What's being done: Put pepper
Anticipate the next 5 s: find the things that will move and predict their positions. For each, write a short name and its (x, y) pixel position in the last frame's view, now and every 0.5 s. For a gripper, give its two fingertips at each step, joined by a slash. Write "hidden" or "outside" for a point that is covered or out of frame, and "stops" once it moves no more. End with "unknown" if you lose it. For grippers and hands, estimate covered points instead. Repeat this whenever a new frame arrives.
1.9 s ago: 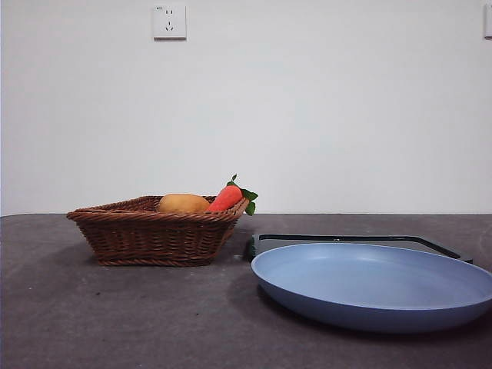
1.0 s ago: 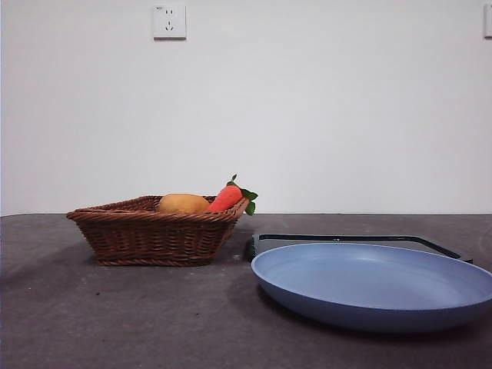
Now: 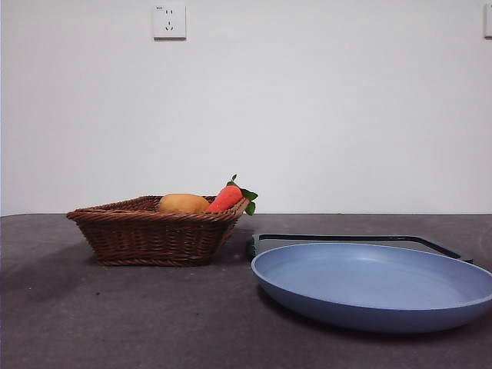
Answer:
blue plate: (374, 287) (374, 287) (374, 287) (372, 281) (376, 220) (398, 105) (400, 97) (400, 97) (399, 99) (387, 119) (343, 155)
green pepper: hidden hidden hidden hidden hidden hidden hidden hidden hidden (195, 176) (250, 130)
left gripper: outside outside outside outside (21, 65)/(65, 33) (103, 143)/(145, 133) (133, 221)/(171, 215) (136, 244)/(178, 235) (160, 229)/(178, 226) (182, 177)/(203, 175) (236, 134)/(262, 129)
right gripper: outside outside (441, 231)/(478, 242) (433, 267)/(453, 271) (445, 197)/(452, 201) (477, 86)/(485, 92) (483, 78)/(490, 85) (484, 78)/(490, 85) (483, 81)/(490, 87) (470, 101)/(477, 107) (420, 147)/(426, 152)

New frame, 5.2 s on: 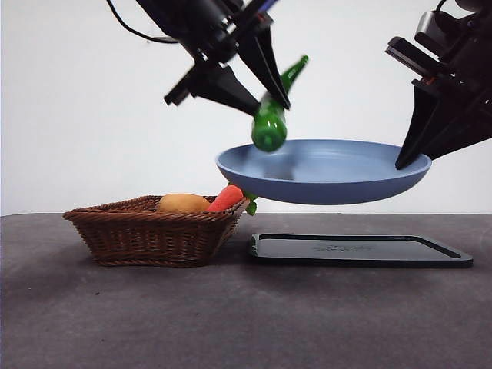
blue plate: (324, 171) (300, 166) (297, 170) (331, 162) (351, 208) (352, 235) stops
green pepper: (275, 110) (258, 153) (261, 156) (301, 152) (333, 202) (335, 229) stops
left gripper: (260, 115)/(289, 108) (243, 155)/(273, 155) (243, 151)/(291, 147) (238, 37)/(272, 12) outside outside outside outside outside outside outside
right gripper: (397, 168)/(404, 172) (377, 164)/(384, 168) (379, 165)/(385, 170) (405, 164)/(412, 169) (412, 208)/(417, 212) (412, 236)/(419, 239) (413, 197)/(436, 209) (437, 21)/(464, 37) outside outside outside

